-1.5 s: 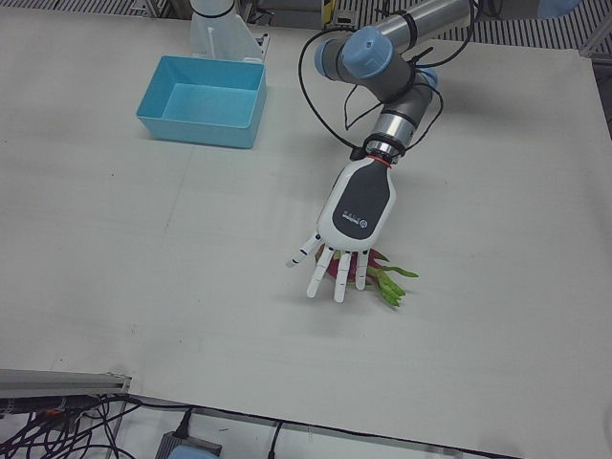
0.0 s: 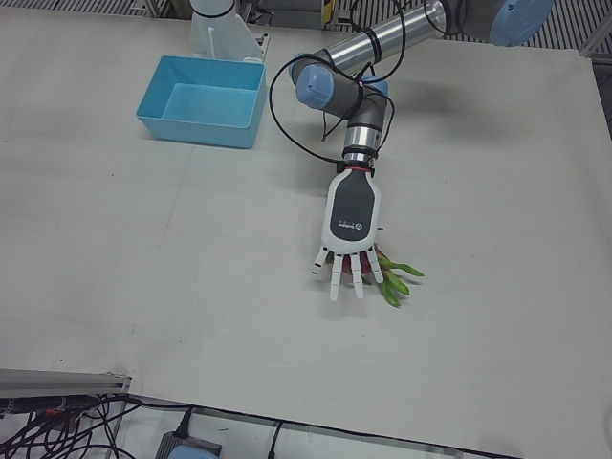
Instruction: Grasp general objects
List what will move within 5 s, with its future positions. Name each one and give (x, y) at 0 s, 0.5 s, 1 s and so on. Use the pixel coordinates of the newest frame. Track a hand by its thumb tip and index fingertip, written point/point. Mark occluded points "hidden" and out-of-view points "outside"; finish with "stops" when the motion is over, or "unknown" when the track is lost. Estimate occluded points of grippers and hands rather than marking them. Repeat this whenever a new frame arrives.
dragon fruit with green leaves: (363, 263) (363, 263) (363, 263) (363, 263) (364, 263) (364, 262) (367, 261) (371, 261) (340, 234) (273, 178) (205, 123)
white five-fingered robot hand: (378, 230)/(381, 281) (374, 239)/(386, 288) (373, 241)/(387, 289) (374, 242)/(388, 290) (375, 243)/(390, 290) (376, 244)/(392, 291) (375, 245)/(388, 286) (374, 246)/(383, 278) (340, 226)/(342, 249) (272, 184)/(261, 197) (204, 141)/(179, 144)

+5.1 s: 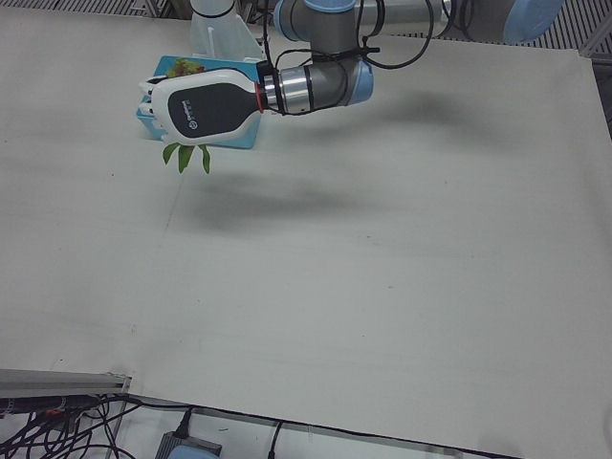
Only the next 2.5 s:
dragon fruit with green leaves: (187, 109) (186, 80) (184, 51) (182, 36) (199, 57) (229, 91)
white five-fingered robot hand: (186, 130)/(159, 131) (184, 103)/(158, 104) (181, 76)/(156, 77) (178, 64)/(149, 65) (180, 80)/(145, 84) (186, 103)/(148, 114)

